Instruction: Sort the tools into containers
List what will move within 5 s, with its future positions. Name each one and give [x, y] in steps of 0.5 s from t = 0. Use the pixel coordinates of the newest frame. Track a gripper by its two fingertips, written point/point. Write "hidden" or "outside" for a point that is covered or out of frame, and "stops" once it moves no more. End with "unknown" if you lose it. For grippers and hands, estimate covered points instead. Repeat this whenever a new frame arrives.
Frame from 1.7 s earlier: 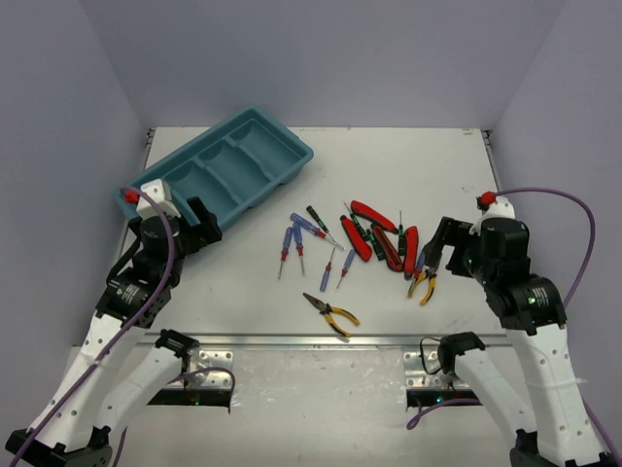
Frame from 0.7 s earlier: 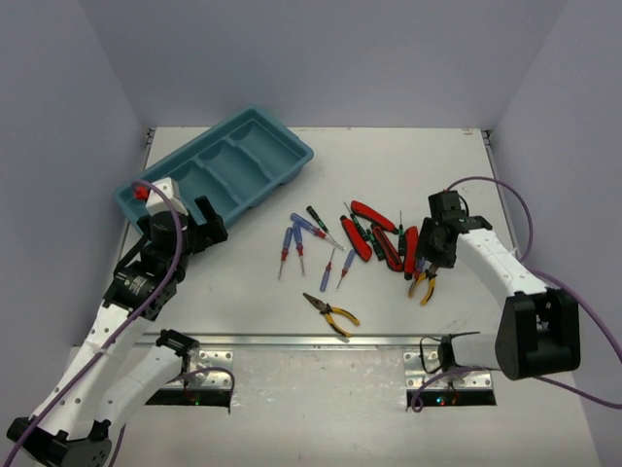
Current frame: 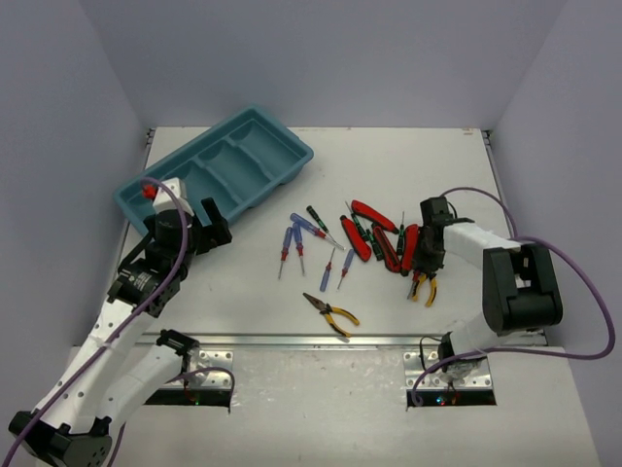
blue and red screwdriver: [416, 276] [385, 255] [351, 256] [332, 259] [308, 216] [275, 164] [260, 154] stops
blue and red screwdriver: [346, 268] [346, 268] [346, 268] [346, 268] [346, 268] [346, 268] [346, 268] [346, 268] [347, 270] [340, 268] [329, 261]
robot's left gripper: [188, 229]/[224, 221] [237, 216]/[267, 214] [314, 214]/[325, 218] [336, 220]/[340, 222] [322, 193]/[325, 192] [255, 113]/[259, 111] [244, 125]/[267, 107] [207, 120]/[238, 103] [223, 211]/[255, 203] [250, 218]/[278, 215] [312, 229]/[324, 230]
robot's right gripper: [415, 268]/[420, 269] [409, 253]/[412, 254] [339, 253]/[339, 252] [325, 247]/[326, 246] [322, 230]/[336, 223] [361, 228]/[392, 227] [359, 245]/[389, 244] [343, 249]/[367, 252] [344, 266]/[355, 268] [353, 263]/[354, 263] [321, 249]/[321, 249]

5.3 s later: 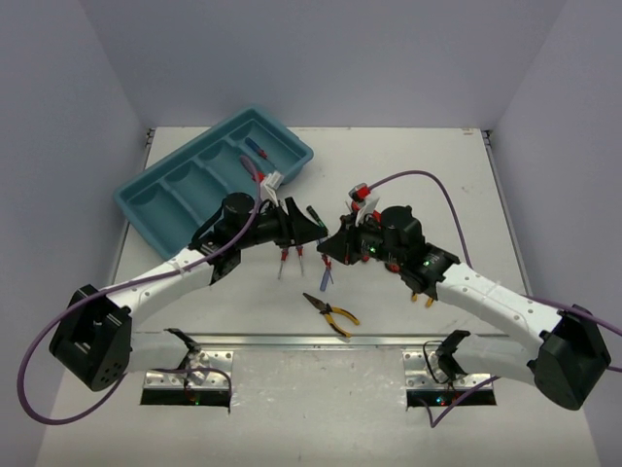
blue and red screwdriver: [326, 258] [309, 219] [277, 163] [266, 160] [267, 160] [267, 160] [267, 160] [267, 160] hidden [267, 159] [265, 159]
blue and red screwdriver: [328, 271] [328, 271] [328, 271] [328, 271] [328, 271] [321, 268] [308, 260] [306, 253] [299, 190] [270, 136] [260, 155]
robot's left gripper: [319, 232]/[327, 233] [320, 211]/[322, 210] [256, 121]/[258, 120] [243, 133]/[265, 117] [215, 159]/[244, 145] [234, 218]/[263, 209] [287, 232]/[307, 230] [316, 228]/[316, 228] [306, 175]/[306, 175] [258, 119]/[269, 112] [242, 115]/[271, 100]
robot's right gripper: [319, 246]/[320, 246] [311, 241]/[336, 231] [357, 225]/[388, 226] [343, 247]/[376, 250] [321, 267]/[342, 269] [328, 276]/[329, 276] [309, 261]/[310, 260] [305, 254]/[306, 254] [317, 246]/[348, 238] [345, 247]/[377, 240] [324, 243]/[340, 235]

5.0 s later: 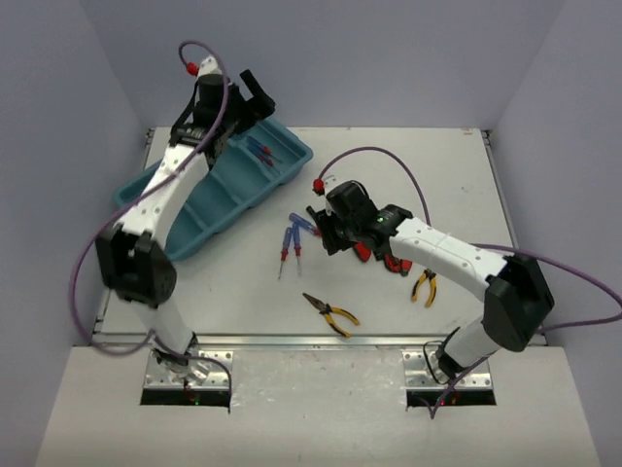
large blue and red screwdriver: [315, 231] [315, 231] [315, 233] [324, 242] [318, 234] [312, 193] [265, 127] [263, 140] [261, 150] stops
blue and red screwdriver: [297, 247] [297, 247] [297, 247] [297, 247] [297, 247] [297, 247] [297, 247] [297, 247] [298, 246] [304, 245] [319, 243]
robot's left gripper: [242, 115]/[271, 100] [206, 179]/[236, 172] [225, 213]/[254, 209] [266, 214]/[286, 213] [312, 213]/[315, 213] [307, 176]/[312, 175] [251, 104]/[256, 102] [241, 113]/[269, 98] [196, 147]/[226, 143] [221, 192]/[250, 186] [258, 219]/[277, 213]
robot's right gripper: [324, 243]/[339, 235] [309, 231]/[317, 224] [313, 233]/[317, 230] [319, 242]/[323, 240] [313, 235]/[317, 232] [314, 230]/[341, 217] [351, 224]/[385, 217] [319, 238]/[351, 236] [297, 251]/[315, 250] [300, 249]/[303, 248] [322, 247]/[323, 247]

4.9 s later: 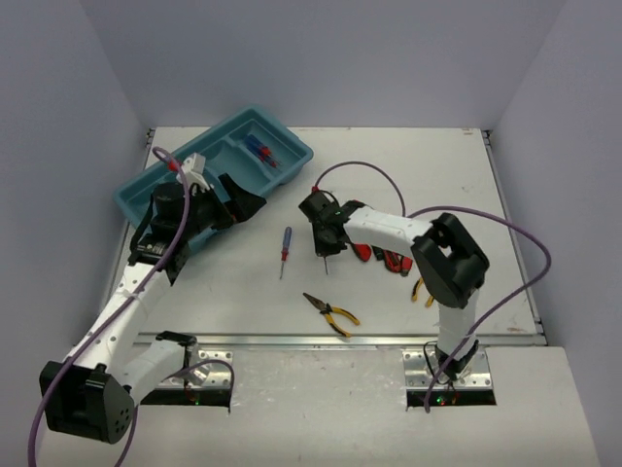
blue and red screwdriver: [323, 246] [302, 231] [287, 181] [251, 154] [233, 164] [231, 170] [231, 170] [231, 170] [231, 171] [232, 172] [238, 160]
robot's left gripper: [242, 206]/[265, 201] [295, 220]/[307, 216] [298, 183]/[300, 181] [241, 122]/[254, 112] [231, 101]/[254, 85] [211, 128]/[238, 110] [217, 145]/[245, 128] [224, 171]/[246, 157] [228, 172]/[244, 161] [233, 178]/[240, 174] [238, 177]/[238, 177]
robot's right gripper: [323, 253]/[323, 253] [304, 238]/[304, 238] [310, 225]/[338, 224] [340, 235]/[371, 237] [312, 250]/[343, 251] [309, 247]/[339, 249] [324, 241]/[356, 240] [349, 247]/[382, 244] [355, 248]/[388, 245] stops

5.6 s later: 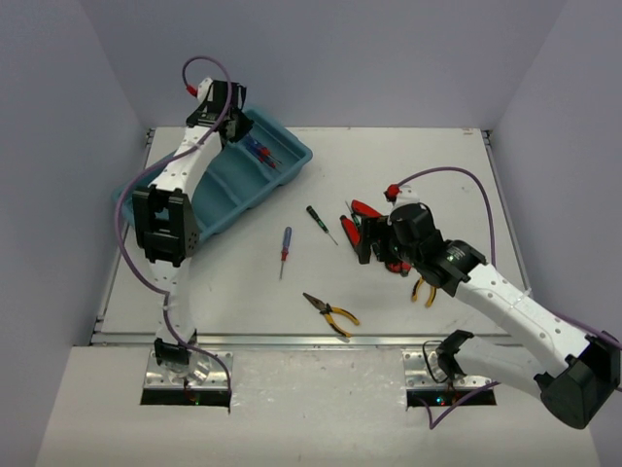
blue and red screwdriver: [247, 142] [262, 150] [263, 153] [263, 153] [263, 153] hidden [263, 153] stops
blue and red screwdriver: [285, 251] [285, 251] [285, 251] [285, 251] [286, 250] [286, 191] [271, 148] stops
robot's left gripper: [246, 126]/[246, 126] [259, 144]/[271, 132] [260, 136]/[288, 122] [273, 230]/[291, 231] [288, 242]/[291, 243] [289, 190]/[293, 189] [258, 118]/[261, 116] [248, 135]/[269, 116] [203, 146]/[230, 135] [218, 217]/[247, 213] [236, 229]/[260, 221]
robot's right gripper: [358, 247]/[391, 243] [361, 247]/[394, 244] [359, 245]/[393, 241] [363, 242]/[397, 237] [364, 244]/[398, 238] [368, 243]/[402, 237] [373, 244]/[407, 239] [369, 247]/[403, 242] [342, 236]/[362, 231] [320, 224]/[328, 220] [327, 227]/[327, 227]

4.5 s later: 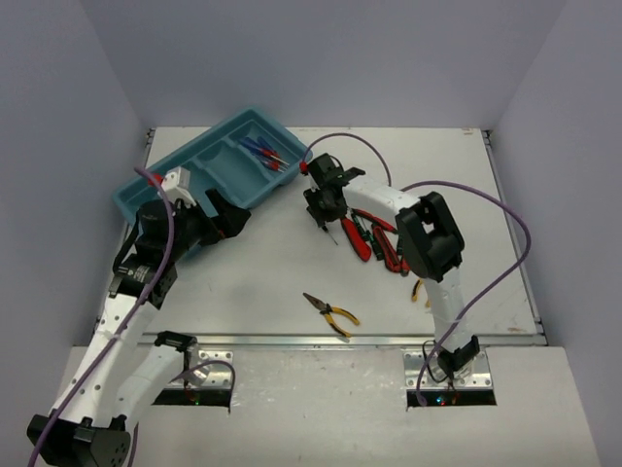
black and green screwdriver: [321, 224] [323, 226] [303, 217] [301, 215] [303, 213] [300, 217] [287, 211] [239, 161] [236, 174] [235, 173] hidden
robot's left gripper: [219, 217]/[248, 212] [230, 228]/[256, 221] [282, 218]/[294, 212] [287, 208]/[297, 203] [282, 200]/[294, 197] [294, 198]/[301, 196] [303, 191]/[304, 191] [236, 141]/[238, 139] [216, 163]/[235, 147] [205, 184]/[230, 163] [217, 201]/[243, 183]
robot's right gripper: [320, 223]/[330, 219] [326, 225]/[326, 225] [304, 219]/[304, 219] [301, 217]/[301, 217] [303, 213]/[303, 213] [299, 218]/[299, 218] [297, 219]/[297, 219] [343, 195]/[369, 199] [372, 223]/[392, 223] [360, 230]/[368, 228] [357, 232]/[360, 231]

